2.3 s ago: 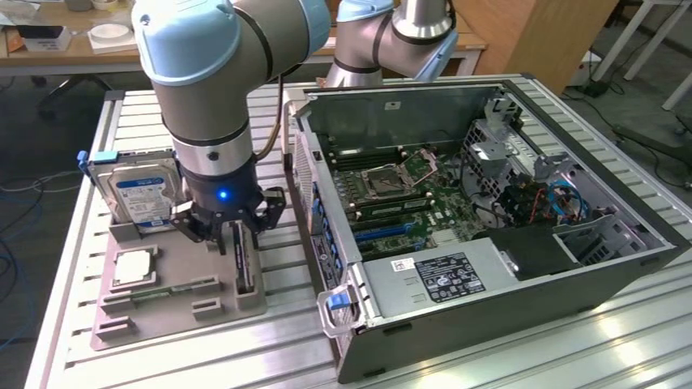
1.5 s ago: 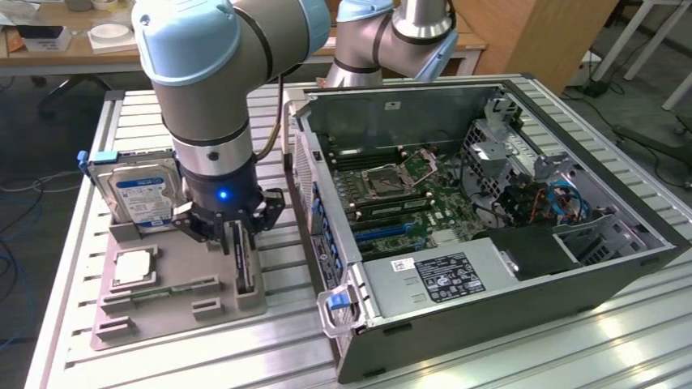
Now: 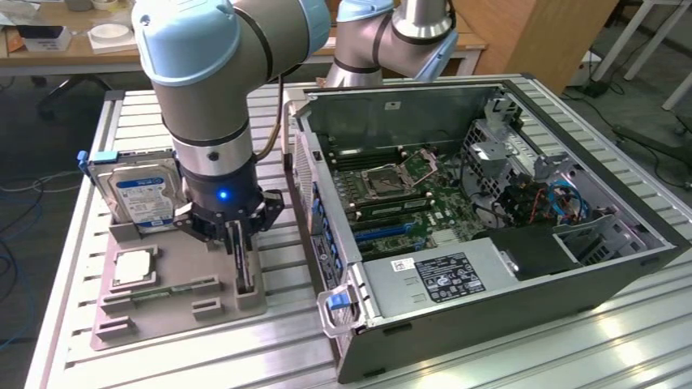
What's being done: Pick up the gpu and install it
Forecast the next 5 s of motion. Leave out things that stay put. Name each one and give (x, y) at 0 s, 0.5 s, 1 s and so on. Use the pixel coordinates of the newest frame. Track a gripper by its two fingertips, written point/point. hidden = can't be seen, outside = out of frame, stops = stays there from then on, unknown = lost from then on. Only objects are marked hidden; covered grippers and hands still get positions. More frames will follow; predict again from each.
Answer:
graphics card: (241, 252) (241, 252) (241, 252) (241, 252) (241, 252) (241, 252) (241, 251) (240, 247) (239, 243) (238, 239) (236, 233)
gripper: (249, 248)/(231, 251) (249, 248)/(232, 251) (246, 249)/(234, 251) (246, 249)/(234, 251) (246, 249)/(234, 251) (246, 249)/(234, 251) (246, 248)/(234, 250) (246, 245)/(233, 247) (245, 239)/(232, 242) (244, 235)/(231, 237) (243, 230)/(230, 232)

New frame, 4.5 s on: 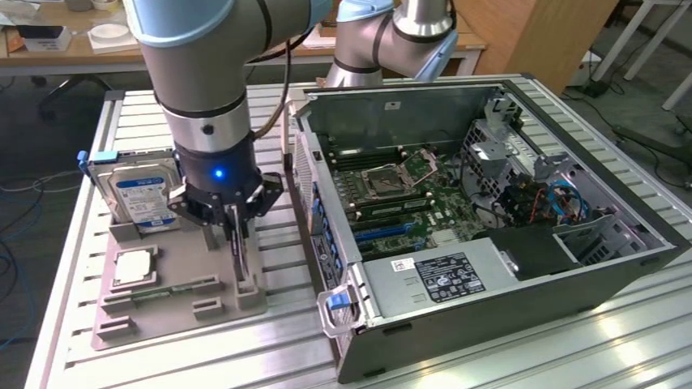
graphics card: (238, 239) (236, 233) (235, 228) (234, 222) (233, 216) (231, 211) (230, 205) (229, 199) (228, 192) (227, 185) (226, 178)
gripper: (244, 235)/(231, 237) (243, 230)/(230, 232) (243, 225)/(229, 227) (242, 219)/(228, 221) (241, 214)/(227, 216) (240, 208)/(226, 210) (239, 203)/(225, 205) (238, 197)/(224, 199) (237, 190)/(223, 192) (236, 183)/(221, 185) (235, 176)/(220, 178)

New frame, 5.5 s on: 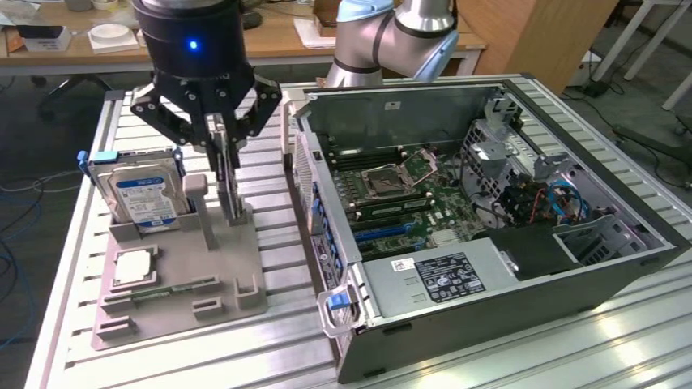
graphics card: (225, 169) (223, 159) (222, 150) (223, 146) (230, 145) (235, 144) (240, 144) (248, 143) (256, 142) (264, 141) (272, 141)
gripper: (234, 168)/(218, 170) (233, 159)/(216, 161) (231, 151)/(215, 153) (231, 147)/(214, 149) (236, 146)/(220, 148) (243, 146)/(227, 148) (248, 148)/(232, 150) (252, 148)/(235, 150) (259, 148)/(243, 150) (267, 147)/(251, 149) (275, 146)/(259, 148)

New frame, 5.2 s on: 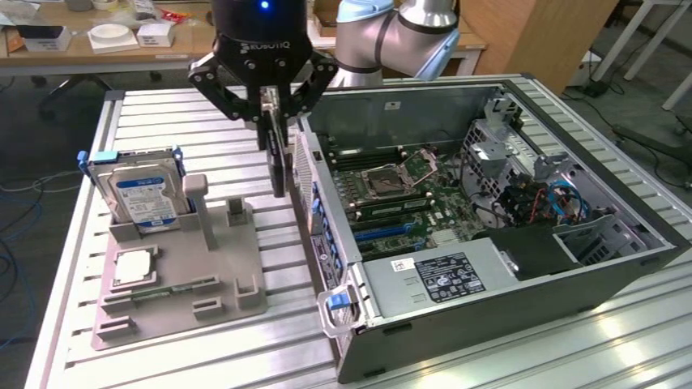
graphics card: (275, 140) (286, 140) (297, 139) (309, 138) (318, 137) (334, 135) (344, 134) (352, 134) (361, 133) (369, 132) (377, 131)
gripper: (279, 146)/(263, 148) (290, 145)/(274, 147) (300, 144)/(284, 146) (310, 143)/(295, 145) (319, 142)/(304, 144) (332, 141)/(318, 143) (341, 140)/(327, 142) (350, 139)/(336, 141) (357, 139)/(343, 140) (366, 138)/(352, 139) (373, 137)/(360, 139)

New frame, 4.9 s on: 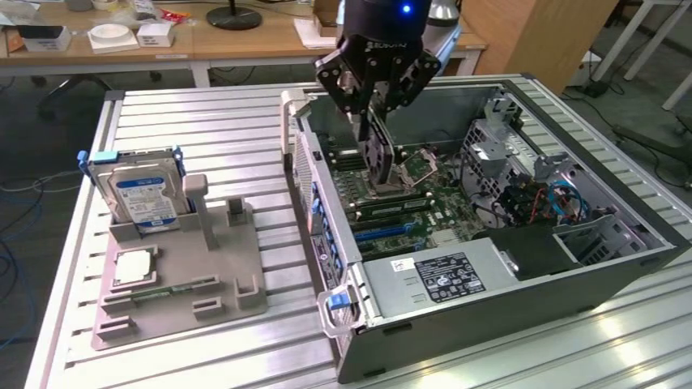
graphics card: (375, 131) (384, 130) (393, 129) (402, 128) (410, 128) (418, 127) (425, 127) (433, 126) (440, 125) (448, 124) (455, 123)
gripper: (372, 137)/(359, 139) (380, 136)/(367, 138) (389, 135)/(376, 137) (398, 134)/(385, 136) (406, 133)/(393, 135) (414, 132)/(402, 134) (422, 132)/(410, 133) (430, 131)/(417, 133) (436, 130)/(424, 132) (445, 129)/(433, 131) (456, 128)/(444, 130)

